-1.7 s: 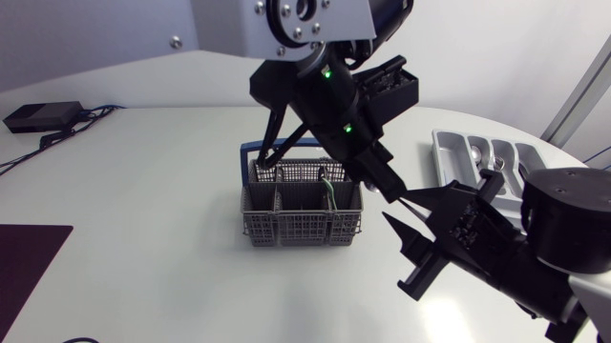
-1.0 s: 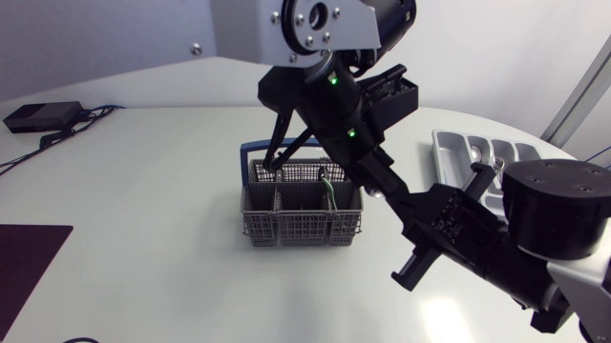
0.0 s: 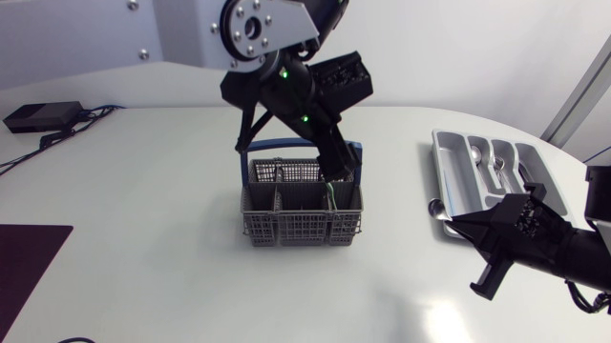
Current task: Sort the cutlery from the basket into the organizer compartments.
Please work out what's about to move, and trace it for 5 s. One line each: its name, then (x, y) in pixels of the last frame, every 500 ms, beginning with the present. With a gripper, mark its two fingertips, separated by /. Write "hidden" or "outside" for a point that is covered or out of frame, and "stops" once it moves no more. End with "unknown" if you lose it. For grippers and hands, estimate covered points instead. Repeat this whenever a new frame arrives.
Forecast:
small metal spoon: (457, 222) (501, 224) (535, 226) (534, 230) (533, 233) (532, 235) (532, 235) (532, 235) hidden hidden hidden
robot's left gripper: (334, 136)/(352, 178) (328, 160)/(325, 209) (331, 162)/(323, 204) (327, 177)/(320, 210) (327, 185)/(319, 213) (327, 185)/(321, 207) (329, 181)/(324, 198) (328, 185)/(324, 195) (326, 187)/(323, 195) stops
robot's right gripper: (445, 224)/(445, 224) (482, 239)/(482, 239) (525, 230)/(525, 230) (539, 234)/(539, 233) (532, 236)/(532, 232) (529, 245)/(533, 226) (530, 247)/(536, 221) (510, 250)/(518, 217) (427, 257)/(439, 219) (393, 250)/(410, 214) (386, 258)/(402, 220)

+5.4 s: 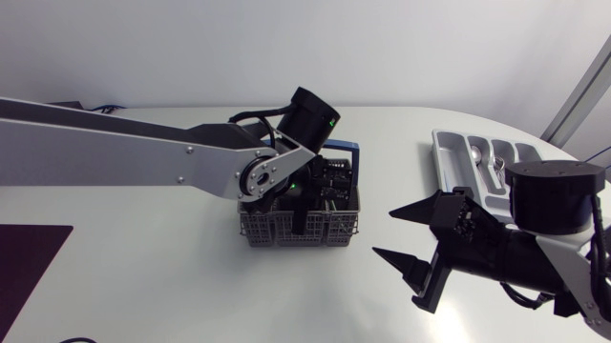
green plastic spoon: (328, 197) hidden hidden hidden hidden hidden hidden hidden hidden (318, 195) (321, 175)
robot's left gripper: (323, 190)/(322, 195) (314, 196)/(313, 201) (314, 202)/(313, 207) (304, 190)/(303, 196) (311, 188)/(310, 196) (309, 186)/(306, 200) (312, 196)/(310, 205) (315, 205)/(314, 209) (313, 209)/(313, 210) (305, 192)/(305, 193) (292, 160)/(293, 161)
robot's right gripper: (371, 252)/(390, 215) (368, 253)/(387, 216) (367, 251)/(386, 214) (364, 254)/(383, 216) (362, 257)/(380, 219) (362, 258)/(380, 219) (362, 259)/(380, 221) (362, 259)/(380, 221) (362, 259)/(380, 221) (361, 260)/(379, 221) (369, 244)/(392, 204)

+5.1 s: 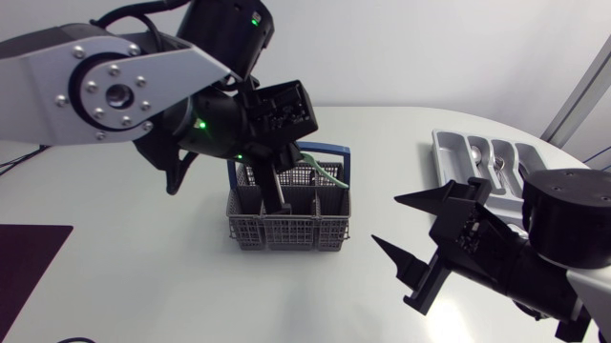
green plastic spoon: (322, 170) (350, 196) (360, 199) (356, 195) (354, 196) (363, 208) (405, 213) (455, 217) (505, 220) (521, 228) (531, 233)
robot's left gripper: (300, 165)/(300, 165) (325, 187)/(325, 187) (335, 193)/(335, 193) (333, 201)/(333, 201) (331, 201)/(333, 202) (328, 163)/(360, 178) (293, 136)/(328, 160) (254, 134)/(291, 163) (222, 134)/(260, 161) (209, 137)/(248, 164) (194, 141)/(234, 166)
robot's right gripper: (371, 239)/(395, 200) (366, 219)/(393, 184) (352, 212)/(368, 189) (351, 208)/(357, 198) (353, 202)/(355, 199) (360, 209)/(361, 206) (406, 233)/(407, 230) (446, 235)/(447, 232) (500, 228)/(501, 226) (525, 233)/(526, 231) (525, 241)/(527, 230)

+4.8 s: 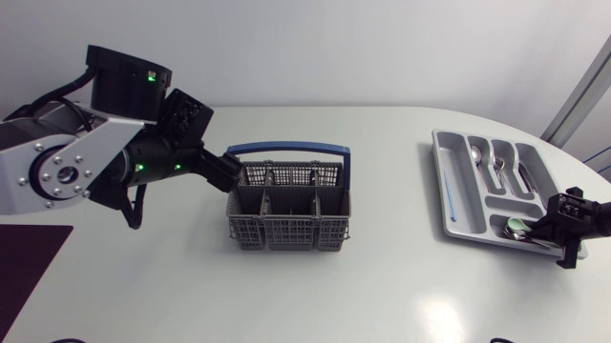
robot's left gripper: (200, 143)/(240, 169) (177, 138)/(220, 164) (164, 158)/(203, 183) (186, 191)/(215, 214) (200, 201)/(226, 225) (206, 196)/(232, 220) (206, 195)/(232, 219) (205, 193)/(231, 216) (181, 183)/(211, 204) (156, 171)/(192, 188) (127, 161)/(170, 178)
robot's right gripper: (525, 237)/(526, 235) (526, 221)/(535, 193) (439, 208)/(454, 172) (373, 219)/(390, 187) (351, 211)/(370, 180) (349, 211)/(368, 182) (348, 206)/(368, 178) (349, 206)/(369, 177) (380, 194)/(406, 165) (433, 167)/(472, 147) (463, 162)/(513, 148)

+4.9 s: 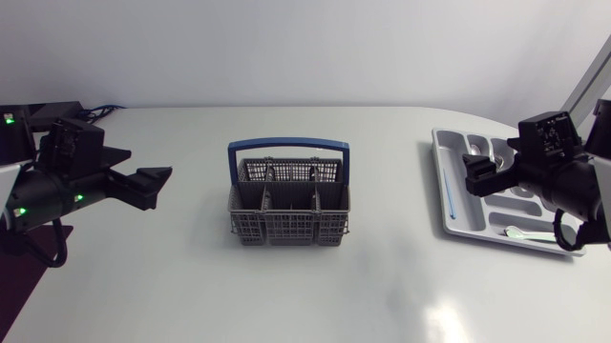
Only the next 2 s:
robot's left gripper: (134, 160)/(176, 178) (85, 167)/(138, 178) (74, 190)/(130, 197) (79, 211)/(132, 215) (79, 213)/(132, 216)
robot's right gripper: (459, 159)/(507, 144) (482, 170)/(538, 159) (493, 177)/(555, 168) (494, 191)/(555, 186) (484, 209)/(539, 208)

